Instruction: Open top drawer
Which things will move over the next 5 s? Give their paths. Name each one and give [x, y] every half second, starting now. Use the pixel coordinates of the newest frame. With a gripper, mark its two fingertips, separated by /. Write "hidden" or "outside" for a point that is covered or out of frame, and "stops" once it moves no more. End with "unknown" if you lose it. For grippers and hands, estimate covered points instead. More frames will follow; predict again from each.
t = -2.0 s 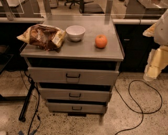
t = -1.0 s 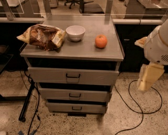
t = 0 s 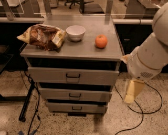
robot gripper with yellow fingers: [121, 59]/[127, 103] [118, 64]/[121, 105] [116, 66]/[118, 106] [107, 68]/[108, 106] [94, 72]/[94, 107] [89, 74]/[88, 109] [88, 74]/[86, 109] [85, 74]/[82, 105] [84, 74]/[81, 104] [82, 73]/[78, 102] [78, 72]/[74, 99]

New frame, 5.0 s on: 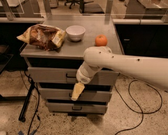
grey drawer with black handle: [73, 74] [73, 74] [73, 74] [73, 74] [73, 74] [73, 75] [73, 76] [73, 77] [73, 77] [73, 79] [72, 80]
robot gripper with yellow fingers: [78, 72]/[74, 99] [72, 74]/[67, 101] [72, 74]/[67, 100] [72, 74]/[67, 100] [73, 75]/[68, 101] [74, 76]/[69, 102] [75, 77]/[69, 104] [74, 78]/[69, 105] [74, 79]/[69, 106] [74, 82]/[69, 109] [74, 84]/[69, 112]

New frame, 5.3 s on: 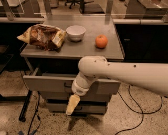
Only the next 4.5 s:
grey drawer with black handle: [72, 81] [72, 84] [71, 85] [71, 85] [71, 85] [71, 85] [71, 85] [71, 86] [70, 88] [71, 89]
robot gripper with yellow fingers: [74, 85]/[69, 114] [77, 92]/[71, 125] [77, 93]/[71, 128] [72, 89]/[66, 122] [70, 88]/[64, 121] [70, 88]/[64, 120] [70, 89]/[64, 120] [70, 91]/[64, 122] [70, 94]/[64, 126] [71, 95]/[65, 128]

